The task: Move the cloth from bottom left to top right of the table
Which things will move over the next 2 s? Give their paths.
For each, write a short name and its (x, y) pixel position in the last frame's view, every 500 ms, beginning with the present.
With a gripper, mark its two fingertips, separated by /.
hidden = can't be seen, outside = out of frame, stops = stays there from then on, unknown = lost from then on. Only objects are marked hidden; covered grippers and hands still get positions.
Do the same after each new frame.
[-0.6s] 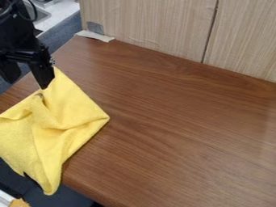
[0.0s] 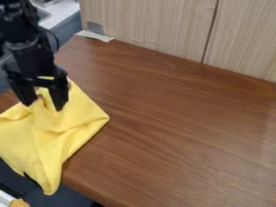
yellow cloth: (47, 129) (47, 129) (55, 127) (106, 115) (144, 102)
black robot gripper: (27, 105)/(59, 111) (39, 121)/(69, 126) (53, 117)/(82, 122) (105, 105)/(133, 111) (142, 94)/(169, 101)

